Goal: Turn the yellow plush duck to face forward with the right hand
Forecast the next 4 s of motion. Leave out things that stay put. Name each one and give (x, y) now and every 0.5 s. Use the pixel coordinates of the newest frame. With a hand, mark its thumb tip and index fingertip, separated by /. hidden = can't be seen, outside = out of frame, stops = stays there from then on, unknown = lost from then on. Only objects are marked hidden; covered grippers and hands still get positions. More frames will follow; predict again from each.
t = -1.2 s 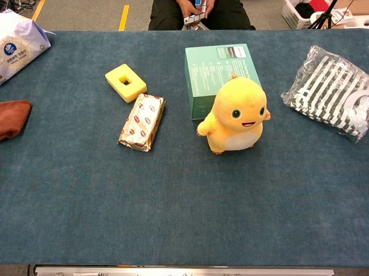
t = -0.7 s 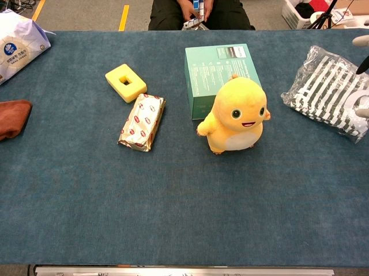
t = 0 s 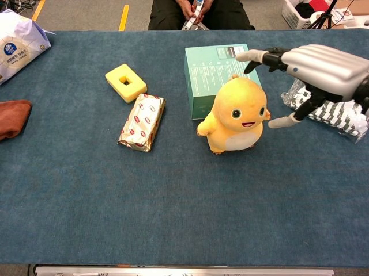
silver five-fingered robot hand: (269, 124)/(236, 57) (249, 122)/(217, 73) (237, 119)/(213, 88) (238, 119)/(215, 92) (243, 120)/(213, 78) (239, 110)/(222, 84) (243, 118)/(210, 62) (280, 108)/(252, 36) outside
human hand on the left: (193, 16)/(189, 21) (197, 15)/(189, 21) (199, 15)/(192, 21) (194, 16)/(202, 23) (192, 17)/(202, 25) (191, 16)/(199, 23) (190, 8)/(189, 19) (192, 7)/(187, 16) (171, 7)/(177, 13)
human hand on the right: (201, 13)/(195, 24) (203, 13)/(200, 21) (205, 12)/(206, 18) (205, 7)/(209, 19) (206, 8)/(209, 21) (208, 10)/(210, 22) (213, 11)/(213, 20) (207, 11)/(206, 23) outside

